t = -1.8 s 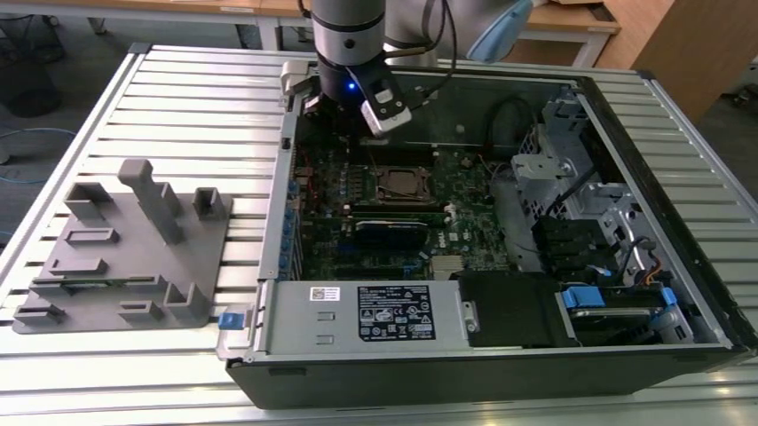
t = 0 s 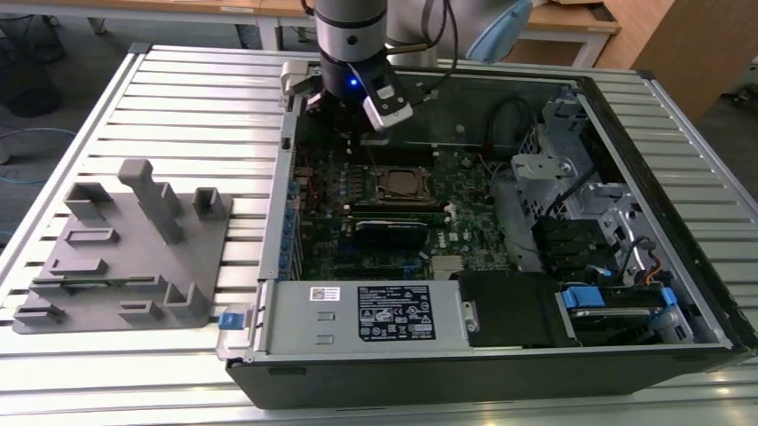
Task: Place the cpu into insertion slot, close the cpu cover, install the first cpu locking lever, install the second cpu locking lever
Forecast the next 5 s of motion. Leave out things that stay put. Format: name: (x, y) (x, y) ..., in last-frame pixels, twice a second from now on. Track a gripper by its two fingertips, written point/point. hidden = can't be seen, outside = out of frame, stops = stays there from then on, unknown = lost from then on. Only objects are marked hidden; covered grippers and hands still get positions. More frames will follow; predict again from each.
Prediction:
gripper: (357, 160)/(357, 160) (357, 159)/(357, 159) (357, 156)/(357, 156) (358, 156)/(357, 156) (358, 154)/(358, 154) (359, 153)/(359, 153) (363, 153)/(363, 153) (368, 153)/(368, 153) stops

